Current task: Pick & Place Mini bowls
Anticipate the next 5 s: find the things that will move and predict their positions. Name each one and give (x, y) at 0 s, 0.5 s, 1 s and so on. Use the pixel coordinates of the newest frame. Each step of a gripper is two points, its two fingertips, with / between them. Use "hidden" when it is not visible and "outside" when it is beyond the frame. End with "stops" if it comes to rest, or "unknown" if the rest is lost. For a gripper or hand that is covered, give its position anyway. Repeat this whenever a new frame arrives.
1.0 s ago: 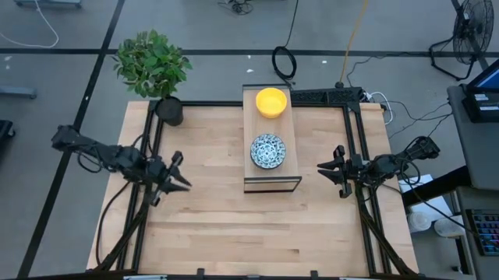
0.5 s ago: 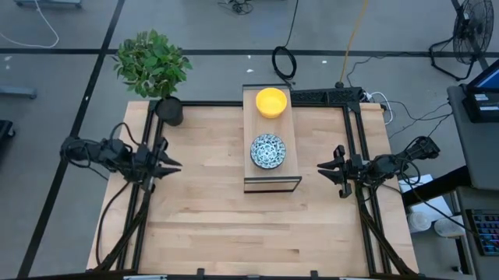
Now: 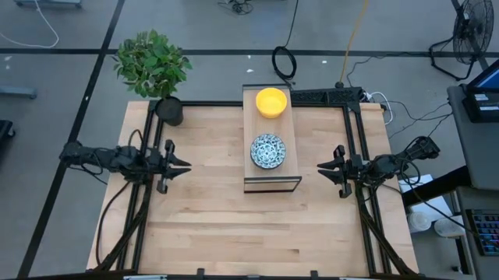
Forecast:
robot's right gripper: (318, 170)/(317, 167) (318, 171)/(317, 167) (318, 171)/(317, 167) (317, 172)/(316, 168) (315, 180)/(314, 176) (319, 180)/(318, 176) (315, 167)/(315, 163) (313, 159)/(314, 155) (312, 159)/(312, 155) (311, 161)/(311, 157) (311, 168)/(311, 164)

